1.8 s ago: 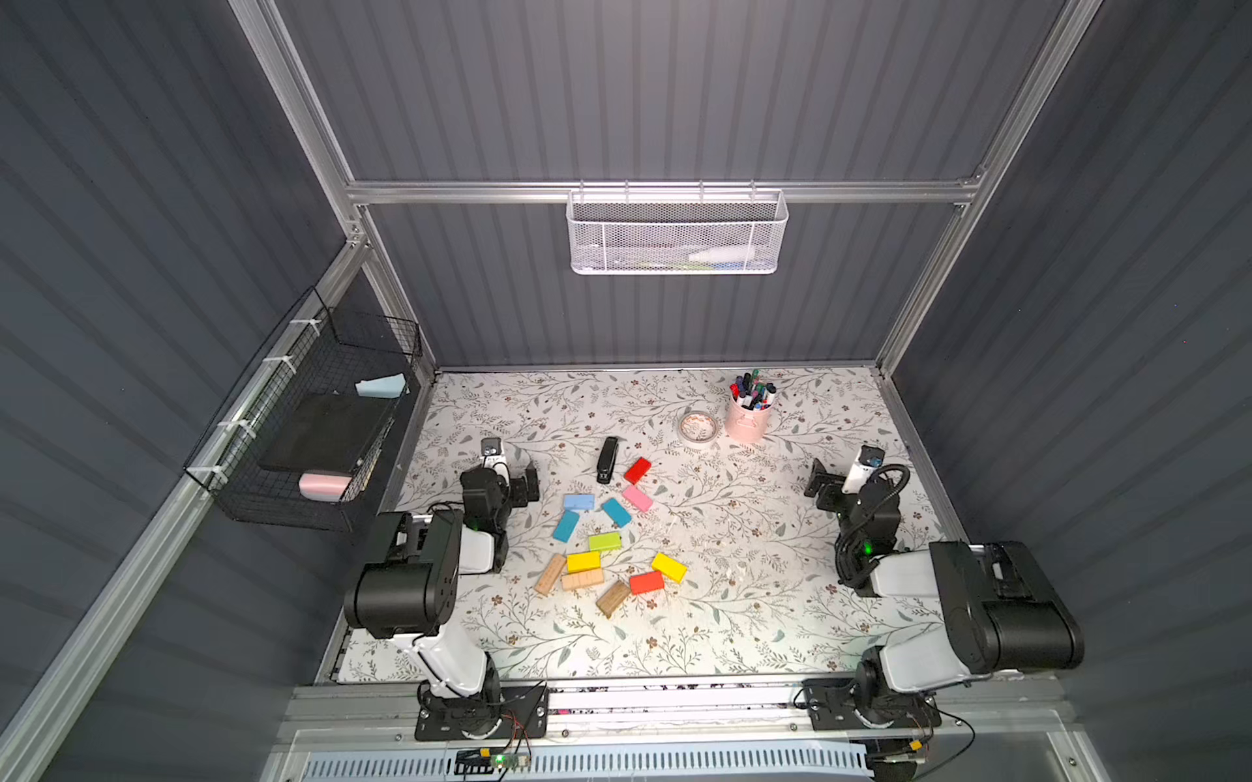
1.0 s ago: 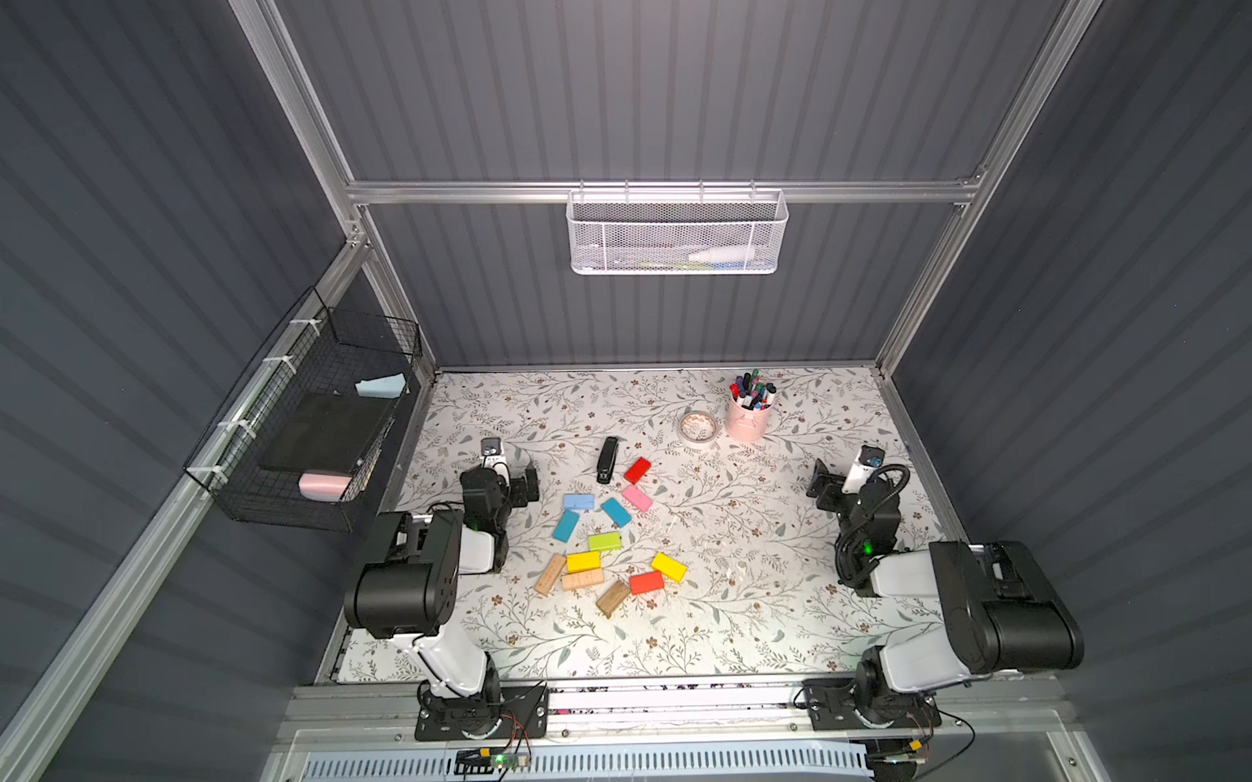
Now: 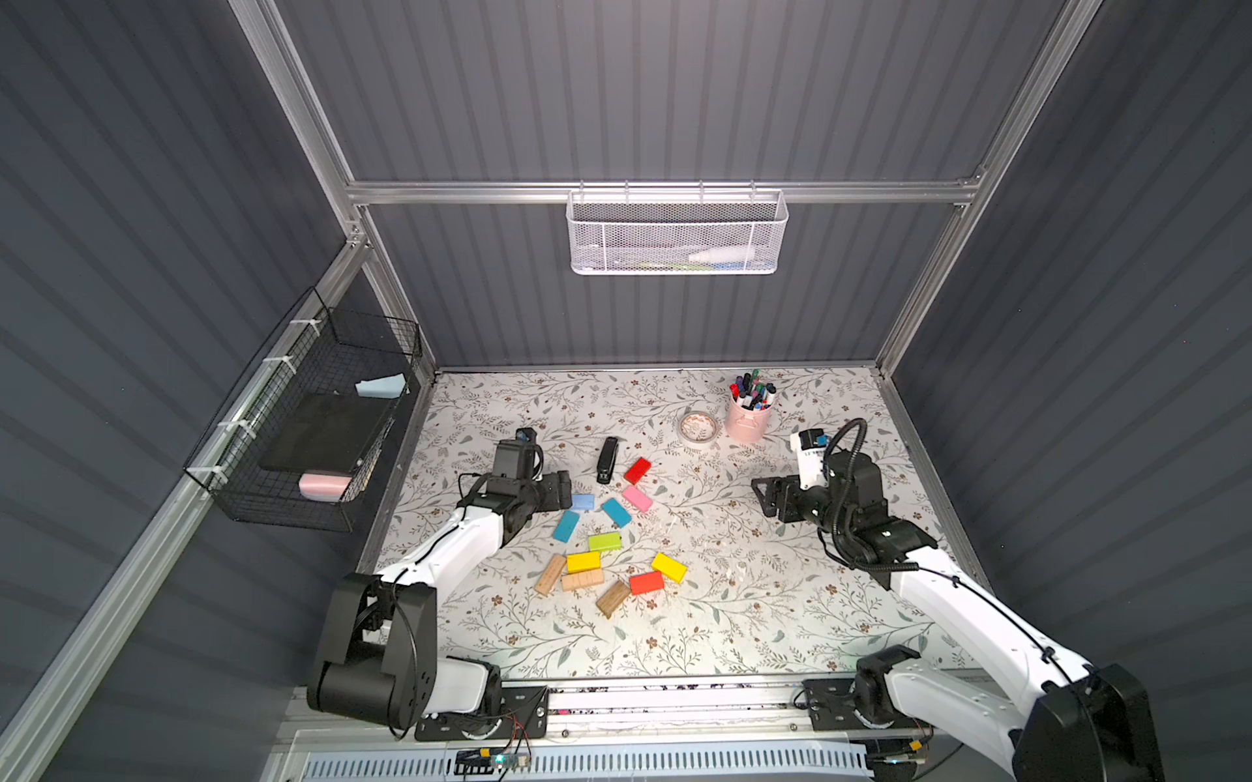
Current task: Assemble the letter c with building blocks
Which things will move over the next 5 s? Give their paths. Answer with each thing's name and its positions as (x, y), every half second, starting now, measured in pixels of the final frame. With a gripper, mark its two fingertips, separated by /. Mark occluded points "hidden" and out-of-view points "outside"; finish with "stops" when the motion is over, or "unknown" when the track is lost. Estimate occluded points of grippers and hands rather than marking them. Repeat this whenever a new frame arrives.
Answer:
robot's left gripper: (529, 487)/(568, 484) (549, 497)/(589, 493) (558, 498)/(596, 495) (563, 501)/(597, 498) (566, 501)/(596, 499) (566, 501)/(592, 500) (599, 456)/(624, 462) (699, 459)/(712, 481) (723, 466)/(728, 490) (724, 472)/(727, 496) (724, 471)/(728, 502)
robot's right gripper: (754, 483)/(787, 479) (740, 497)/(779, 498) (741, 496)/(782, 499) (742, 495)/(783, 499) (742, 495)/(782, 498) (744, 494)/(781, 497) (752, 493)/(781, 498) (776, 496)/(795, 509) (791, 500)/(804, 518) stops

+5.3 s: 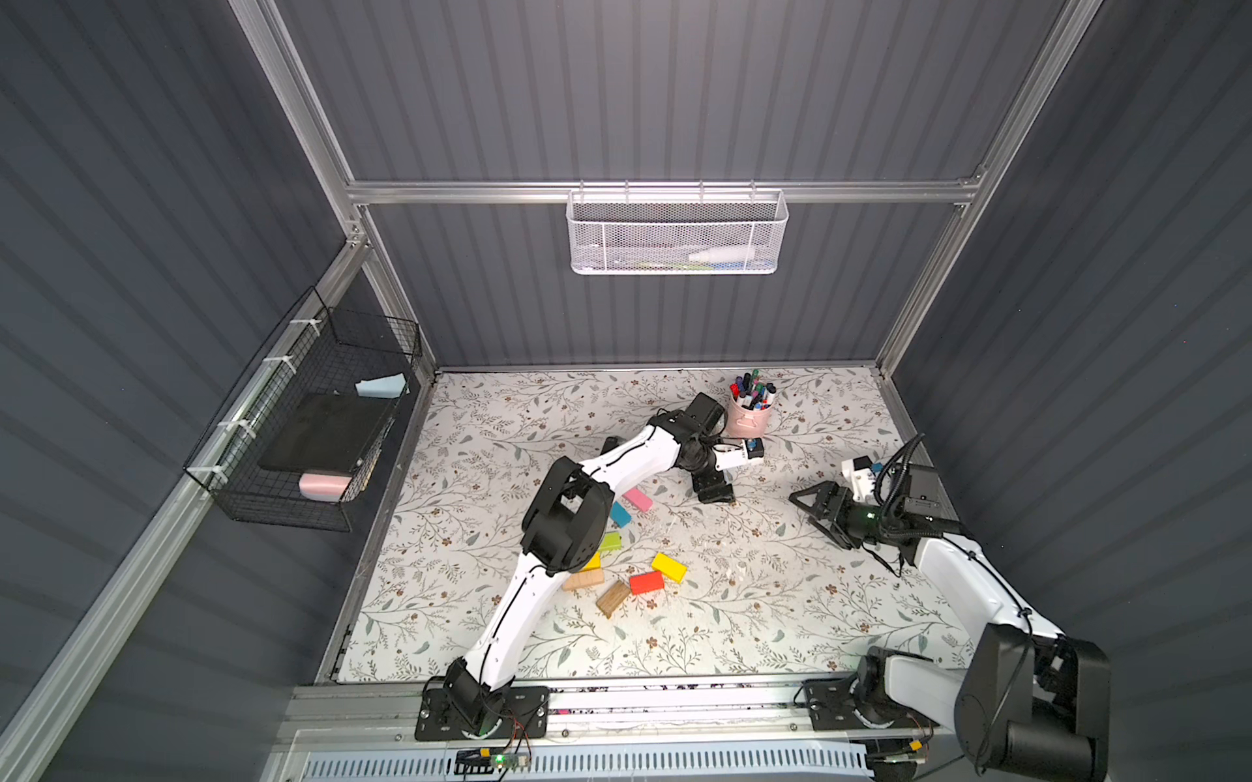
yellow block: (669, 567) (669, 567) (669, 567) (669, 567) (669, 567) (669, 567) (669, 567) (668, 566) (670, 556) (699, 522) (747, 471)
robot's left gripper: (727, 466)/(734, 499) (697, 440)/(720, 470) (615, 484)/(646, 495) (601, 516)/(632, 521) stops
robot's right gripper: (791, 498)/(809, 519) (745, 506)/(767, 514) (695, 535)/(713, 528) (672, 568)/(691, 550) (672, 573)/(689, 554) (669, 576)/(685, 557) (670, 579)/(684, 561) (672, 579)/(682, 565) (673, 577)/(681, 566) (707, 531)/(718, 523) (747, 487)/(759, 479)

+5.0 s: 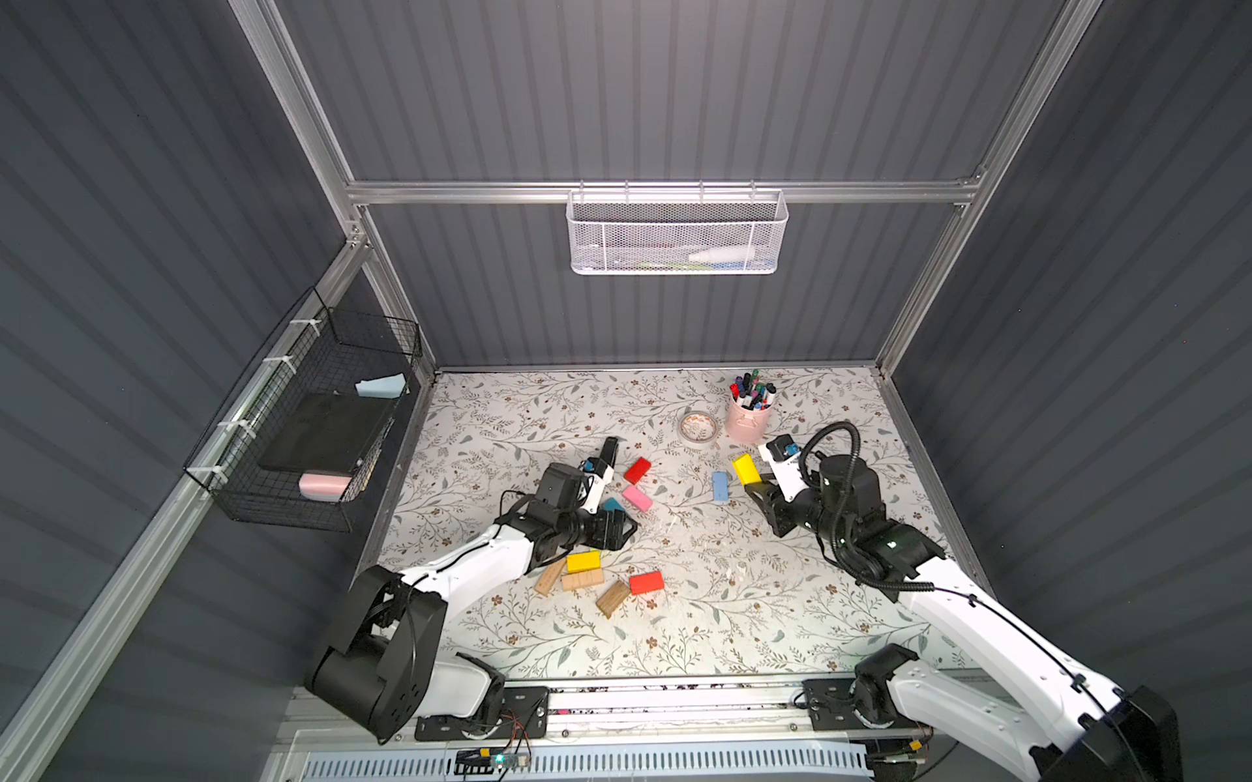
robot's right gripper: (747, 487)/(759, 479) (772, 483)/(782, 470) (777, 478)/(781, 464) (758, 472)/(759, 457) (749, 469)/(748, 455) (739, 465)/(738, 452) stops

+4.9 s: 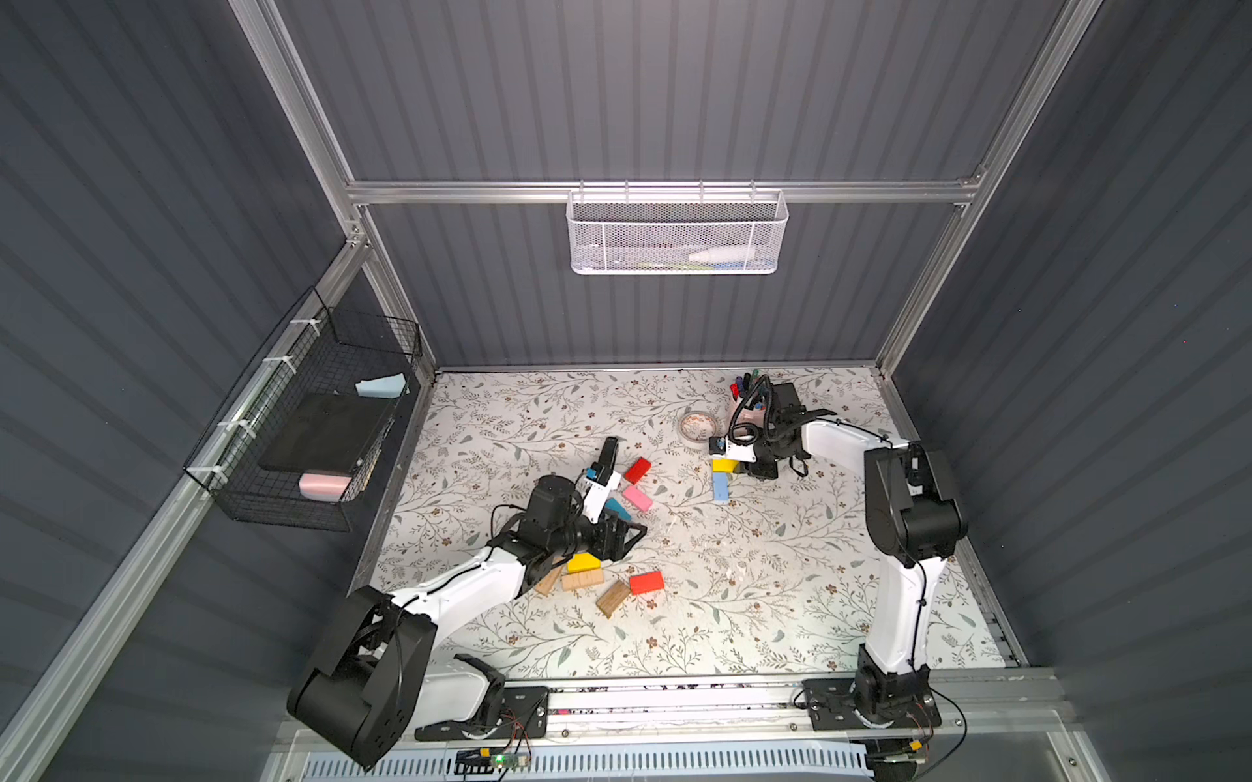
robot's left gripper: (620, 517)/(646, 531) (620, 517)/(645, 531) (620, 517)/(645, 531) (617, 515)/(643, 528) (607, 515)/(636, 527) (593, 526)/(623, 535) (589, 530)/(618, 536) (584, 526)/(613, 530) (584, 526)/(613, 530) (593, 526)/(622, 532) (621, 528)/(646, 538)
robot's right gripper: (734, 472)/(733, 459) (734, 475)/(733, 460) (734, 472)/(733, 457) (736, 463)/(741, 448) (699, 469)/(711, 460) (658, 499)/(677, 489) (633, 501)/(654, 488) (629, 502)/(645, 491) (633, 506)/(642, 499) (657, 510)/(668, 505) (710, 534)/(723, 532)

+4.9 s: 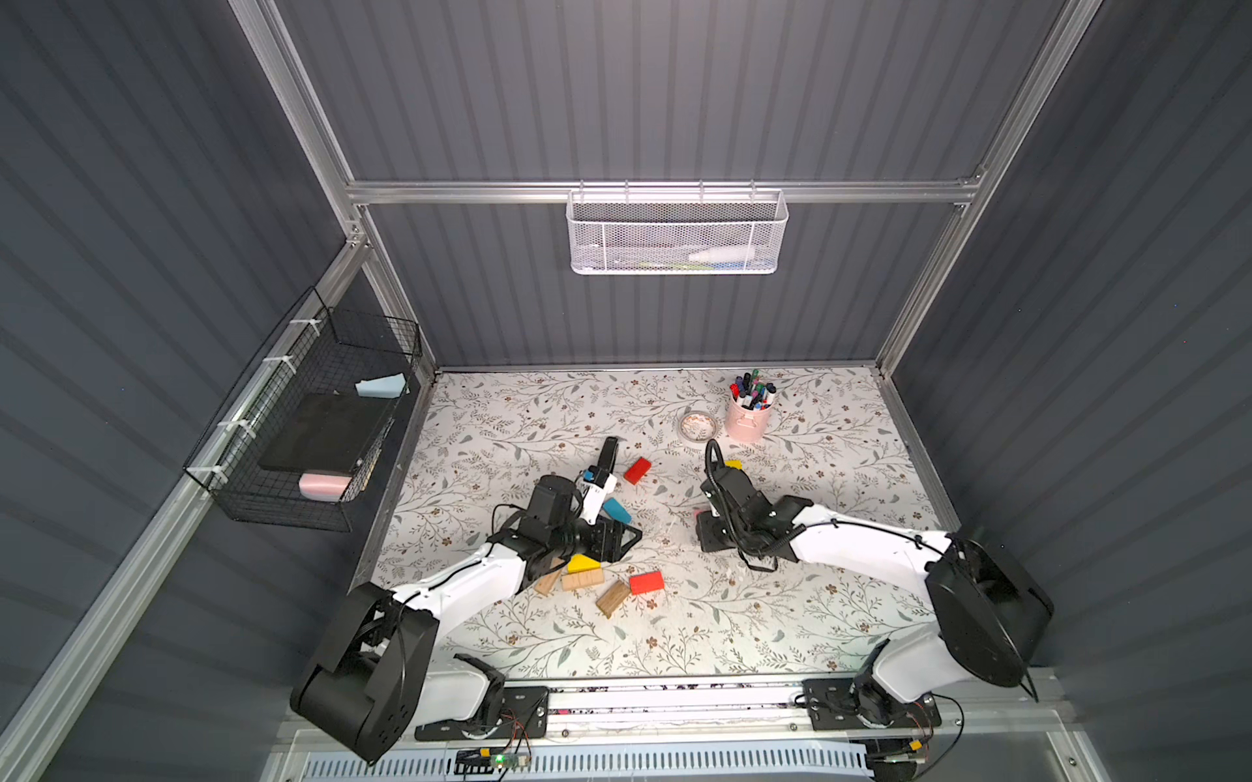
robot's right gripper: (698, 530)/(711, 528) (725, 525)/(738, 524) (724, 524)/(738, 523) (723, 527)/(736, 526) (721, 526)/(734, 526) stops

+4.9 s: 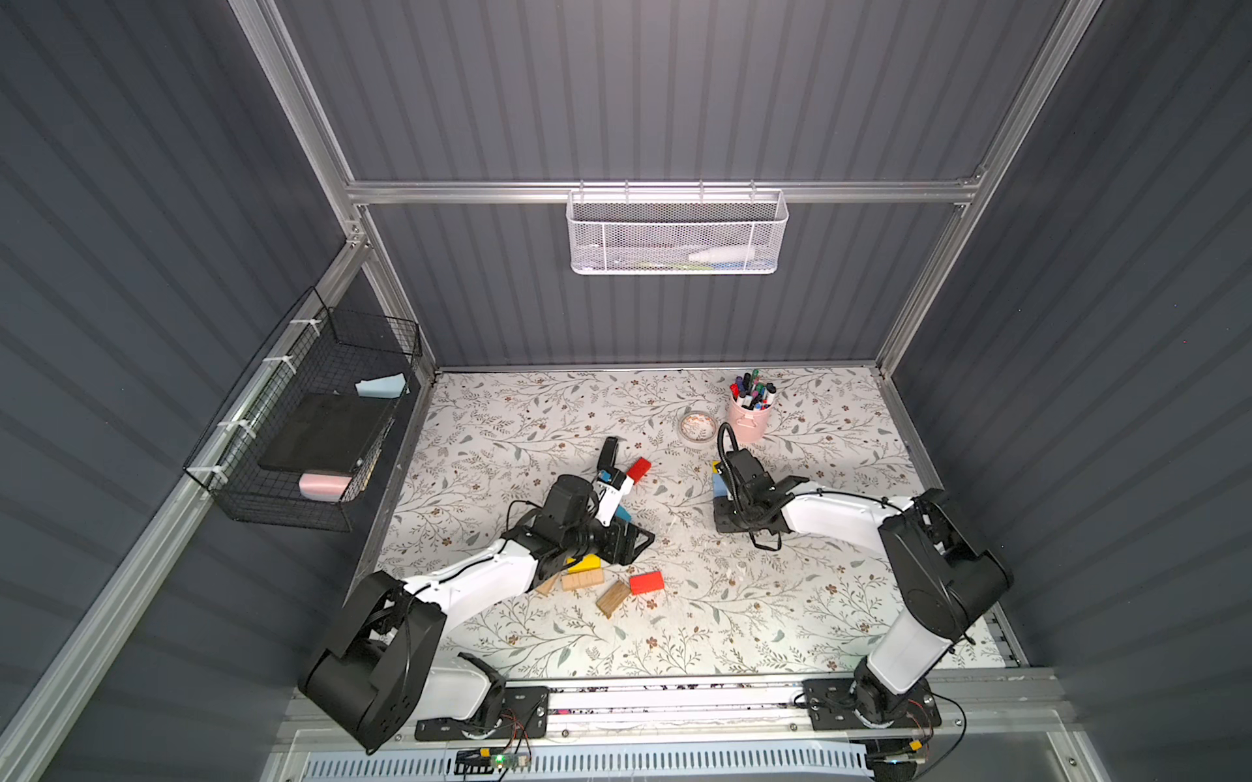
robot's left gripper: (627, 525)/(653, 538) (627, 525)/(653, 538) (626, 525)/(653, 538) (626, 524)/(653, 537) (614, 518)/(643, 531) (582, 517)/(617, 519) (571, 529)/(607, 525) (584, 538)/(620, 534) (585, 543)/(621, 539) (592, 542)/(626, 539) (597, 544)/(624, 542)

